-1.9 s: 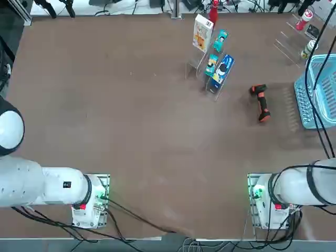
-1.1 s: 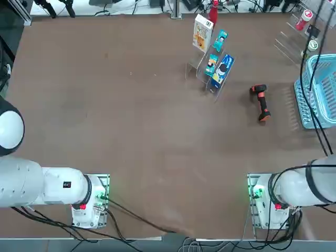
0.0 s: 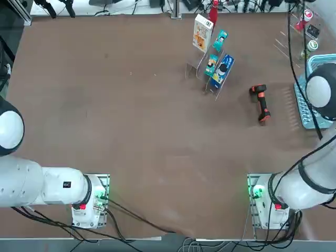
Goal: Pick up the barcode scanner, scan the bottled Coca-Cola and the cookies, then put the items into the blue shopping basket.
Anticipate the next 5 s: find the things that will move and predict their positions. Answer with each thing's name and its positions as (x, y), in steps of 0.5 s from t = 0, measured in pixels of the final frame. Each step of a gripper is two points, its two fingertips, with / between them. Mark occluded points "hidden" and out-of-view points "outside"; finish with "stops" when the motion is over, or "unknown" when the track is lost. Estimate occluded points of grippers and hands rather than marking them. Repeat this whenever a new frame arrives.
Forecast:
black and orange barcode scanner: (261, 102) (261, 102) (261, 102) (261, 102) (261, 102) (261, 102) (262, 101) (265, 93) (266, 63) (254, 46) (243, 45)
right gripper: (244, 12)/(262, 12) (259, 38)/(276, 39) (261, 75)/(277, 77) (260, 96)/(274, 98) (258, 102)/(272, 104) (258, 104)/(270, 106) (259, 104)/(266, 105) (262, 96)/(268, 97) (263, 65)/(269, 65) (250, 46)/(255, 44) (241, 47)/(244, 43)

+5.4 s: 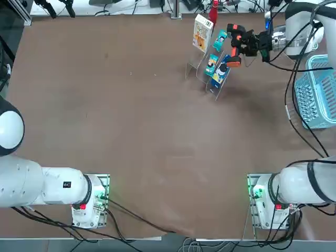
black and orange barcode scanner: (235, 44) (231, 44) (227, 45) (226, 44) (225, 46) (224, 48) (224, 52) (224, 58) (222, 63) (222, 66) (231, 62)
right gripper: (234, 47)/(236, 43) (230, 46)/(233, 41) (227, 48)/(229, 44) (225, 48)/(228, 43) (224, 50)/(227, 45) (223, 52)/(225, 47) (222, 57)/(225, 52) (222, 63)/(225, 58) (221, 67)/(223, 62) (220, 70)/(223, 65) (229, 66)/(232, 61)

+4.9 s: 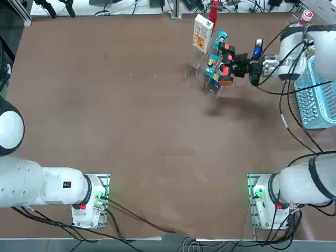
black and orange barcode scanner: (226, 63) (246, 65) (257, 76) (259, 92) (260, 99) (260, 102) stops
right gripper: (224, 67)/(227, 62) (244, 67)/(248, 64) (254, 77)/(260, 76) (256, 94)/(262, 95) (257, 102)/(264, 103) (256, 106)/(265, 106) (259, 95)/(271, 94) (265, 70)/(281, 68) (265, 31)/(283, 30) (269, 11)/(288, 11) outside

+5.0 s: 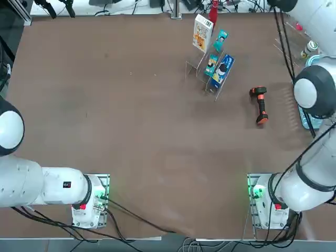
red Coca-Cola bottle: (213, 16) (213, 16) (213, 16) (213, 16) (213, 16) (215, 18) (227, 23) (280, 23) (317, 36) (335, 62) (332, 84)
right gripper: outside (223, 4)/(232, 2) (213, 8)/(220, 3) (211, 8)/(217, 3) (211, 7)/(216, 3) (216, 7)/(220, 4) (228, 8)/(234, 7) (282, 6)/(289, 6) (316, 11)/(322, 12) outside outside

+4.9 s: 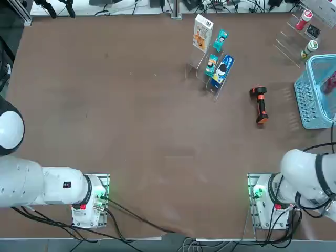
red Coca-Cola bottle: (332, 82) (330, 91) (330, 91) (330, 92) (330, 92) (330, 92) hidden hidden hidden hidden hidden
right gripper: outside (333, 83)/(335, 87) (331, 84)/(335, 89) (330, 73)/(335, 80) (303, 41)/(314, 43) (267, 11)/(282, 8) (228, 6)/(242, 4) (206, 15)/(219, 10) (199, 23)/(211, 16) (197, 27)/(210, 18) (196, 30)/(207, 22)

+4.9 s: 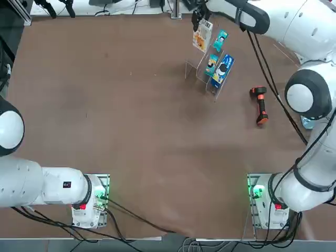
white and orange cookie box: (203, 33) (203, 34) (209, 28) (251, 21) (303, 37) (333, 60) (329, 82) (328, 89) (328, 94) stops
right gripper: (195, 30)/(207, 22) (198, 29)/(206, 22) (206, 20)/(212, 14) (235, 4)/(242, 2) outside outside (333, 71)/(335, 75) (326, 83)/(335, 86) (320, 89)/(334, 93) (325, 77)/(335, 82) (327, 39)/(335, 45)

